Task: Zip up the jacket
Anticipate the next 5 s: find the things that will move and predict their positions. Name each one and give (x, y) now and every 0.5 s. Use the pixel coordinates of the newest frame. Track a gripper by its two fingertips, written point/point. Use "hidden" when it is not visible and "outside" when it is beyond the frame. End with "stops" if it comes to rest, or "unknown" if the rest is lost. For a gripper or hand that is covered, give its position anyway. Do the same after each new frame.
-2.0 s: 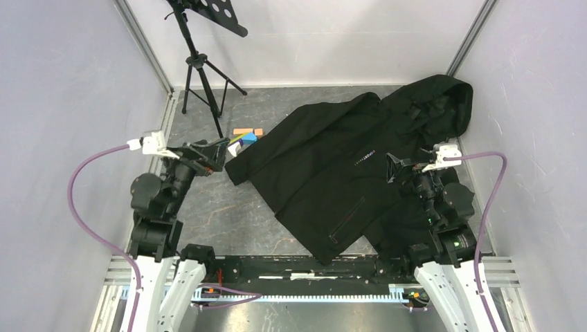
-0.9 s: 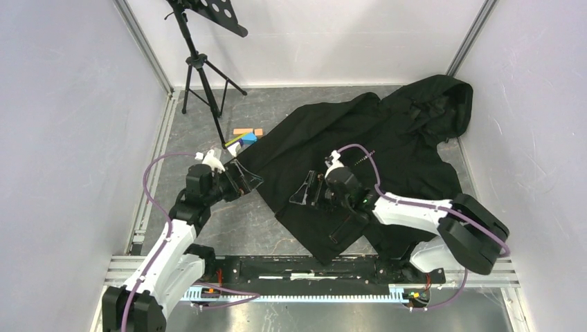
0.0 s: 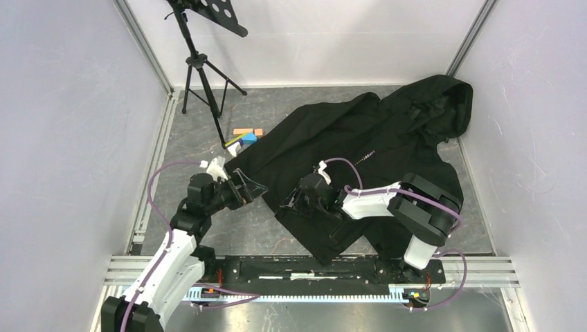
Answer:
robot's left gripper: (251, 195)/(266, 188) (265, 201)/(278, 195) (287, 198)/(297, 195) (288, 197)/(300, 196) (291, 203)/(298, 203) (291, 205)/(299, 205) (299, 207)/(300, 207) (302, 204)/(302, 204) (304, 202)/(304, 202) stops
robot's right gripper: (283, 204)/(288, 207) (298, 203)/(298, 203) (301, 204)/(301, 204) (300, 205)/(300, 205) (300, 207)/(300, 207) (300, 208)/(300, 208) (301, 210)/(301, 210) (301, 213)/(302, 211) (306, 225)/(310, 215) (299, 223)/(306, 208) (300, 216)/(307, 207)

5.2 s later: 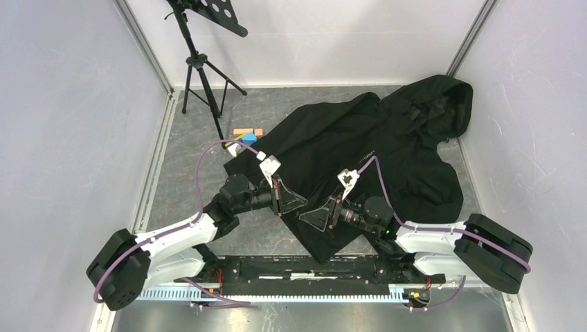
robot's left gripper: (308, 200)/(308, 200) (308, 201)/(308, 201) (308, 201)/(308, 201) (309, 202)/(309, 202) (308, 202)/(310, 204) (288, 187)/(307, 193) (272, 181)/(294, 190) (268, 185)/(289, 196) (270, 189)/(289, 202) (273, 188)/(289, 199) (278, 190)/(286, 196)
robot's right gripper: (300, 215)/(307, 207) (303, 215)/(307, 208) (302, 212)/(305, 208) (302, 212)/(303, 211) (304, 213)/(304, 213) (311, 210)/(311, 210) (312, 209)/(312, 209) stops

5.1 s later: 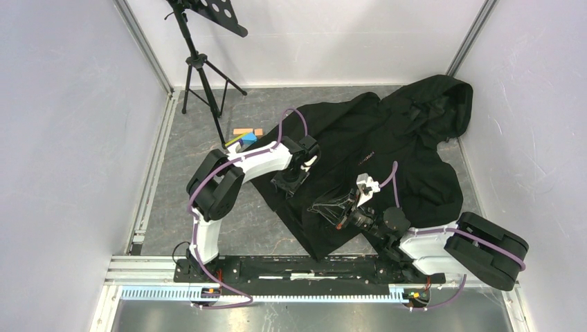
robot's left gripper: (278, 190)/(286, 196) (278, 187)/(287, 193) (275, 184)/(290, 194) (272, 184)/(289, 196) (273, 185)/(282, 192) (280, 184)/(281, 184) (294, 179)/(294, 179) (305, 177)/(305, 177) stops

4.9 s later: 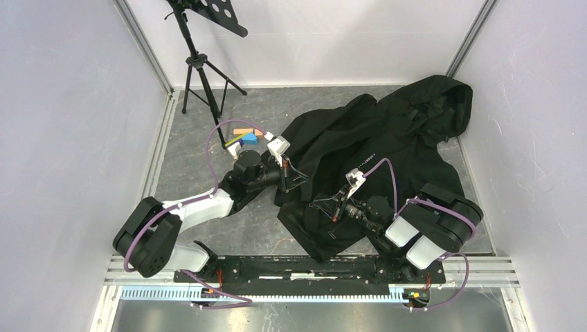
robot's right gripper: (314, 200)/(314, 200) (314, 200)/(314, 200) (314, 200)/(314, 200) (314, 199)/(314, 199) (313, 203)/(313, 203) (313, 201)/(313, 201) (315, 199)/(315, 199) (315, 198)/(315, 198) (315, 192)/(315, 192) (314, 186)/(314, 186) (313, 192)/(313, 192)

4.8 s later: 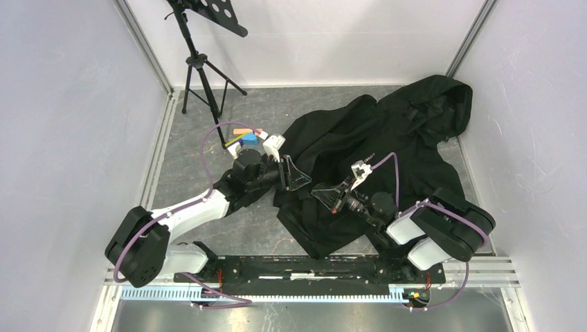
robot's left gripper: (303, 176)/(311, 179) (284, 188)/(297, 186) (291, 196)/(303, 192) (296, 198)/(302, 196) (300, 198)/(301, 198) (301, 203)/(301, 203) (296, 207)/(296, 207) (286, 204)/(296, 205) (293, 205)/(299, 205) (299, 205)/(299, 205) (300, 203)/(300, 203)
robot's right gripper: (313, 190)/(313, 190) (312, 193)/(312, 193) (311, 193)/(311, 193) (311, 193)/(311, 193) (311, 193)/(311, 193) (308, 193)/(308, 193) (306, 197)/(306, 197) (307, 201)/(307, 201) (307, 201)/(307, 201) (308, 199)/(308, 199) (311, 197)/(311, 197)

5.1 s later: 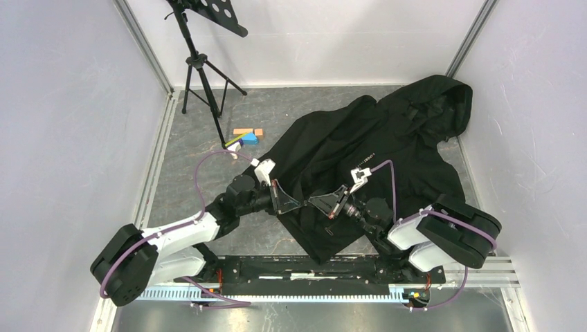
robot's left gripper: (300, 204)/(300, 204) (299, 209)/(299, 209) (300, 217)/(300, 217) (300, 219)/(300, 219) (300, 219)/(300, 219) (300, 219)/(300, 219) (300, 219)/(300, 219) (300, 219)/(300, 219) (296, 221)/(296, 221) (296, 217)/(296, 217) (291, 219)/(298, 221)
robot's right gripper: (310, 197)/(310, 197) (309, 199)/(311, 198) (313, 207)/(331, 193) (314, 220)/(327, 206) (304, 222)/(313, 214) (303, 224)/(313, 217) (306, 221)/(311, 218) (309, 220)/(309, 220) (304, 219)/(304, 219) (305, 212)/(305, 212) (302, 219)/(302, 219)

